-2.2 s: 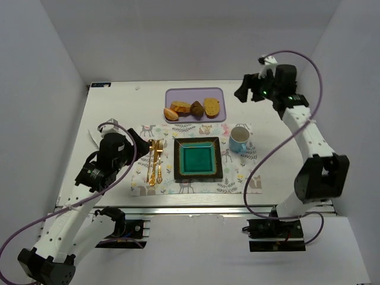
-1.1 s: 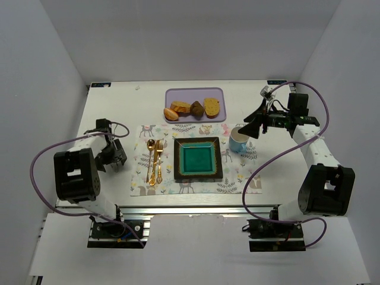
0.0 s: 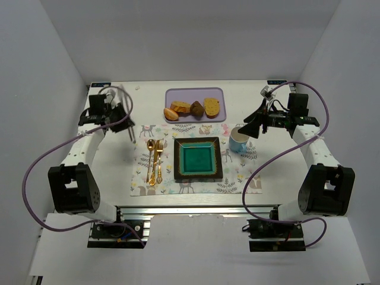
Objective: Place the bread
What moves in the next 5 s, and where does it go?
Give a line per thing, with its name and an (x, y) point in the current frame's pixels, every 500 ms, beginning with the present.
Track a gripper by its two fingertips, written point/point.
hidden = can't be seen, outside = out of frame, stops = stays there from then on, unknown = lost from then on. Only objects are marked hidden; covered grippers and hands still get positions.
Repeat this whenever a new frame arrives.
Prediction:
metal tongs: (127, 115) (174, 98) (191, 93) (192, 98) (194, 99) (195, 98) (195, 98) (195, 100) (195, 101) (195, 93) (196, 85)
robot's left gripper: (129, 126)/(134, 124) (167, 108)/(174, 105) (184, 98)/(191, 96) (184, 106)/(191, 104) (186, 110)/(193, 108) (188, 110)/(194, 108) (189, 106)/(195, 104) (185, 108)/(192, 106) (188, 110)/(194, 109) (188, 112)/(193, 111) (189, 95)/(194, 93)

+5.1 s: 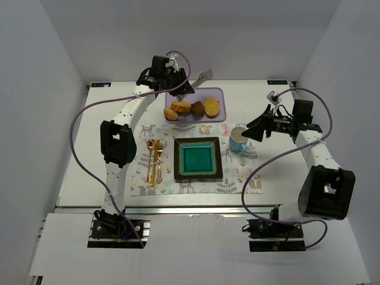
metal tongs: (196, 84) (196, 95) (198, 106) (197, 118) (198, 121) stops
robot's left gripper: (189, 93)/(194, 92) (189, 103)/(195, 102) (194, 117)/(199, 116) (194, 123)/(199, 119) (201, 121)/(204, 116) (203, 122)/(205, 116) (204, 121)/(206, 114) (205, 122)/(207, 115) (205, 123)/(207, 116) stops

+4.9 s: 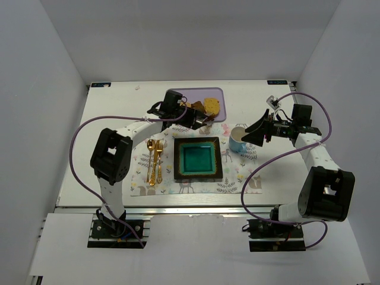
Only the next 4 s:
yellow bread slice: (211, 107) (214, 106) (225, 101) (212, 124) (202, 156) stops
metal tongs: (200, 121) (203, 119) (208, 118) (186, 150) (178, 171) (171, 163) (143, 147) (110, 133) (113, 145)
robot's left gripper: (206, 124)/(208, 117) (209, 121)/(210, 116) (213, 120)/(214, 116) (184, 154)/(186, 151) (175, 183)/(177, 179) (172, 175)/(175, 170) (141, 142)/(143, 140) (109, 149)/(112, 148) (107, 160)/(119, 159)
robot's right gripper: (241, 138)/(244, 130) (242, 138)/(245, 130) (243, 136)/(246, 128) (244, 131)/(248, 123) stops

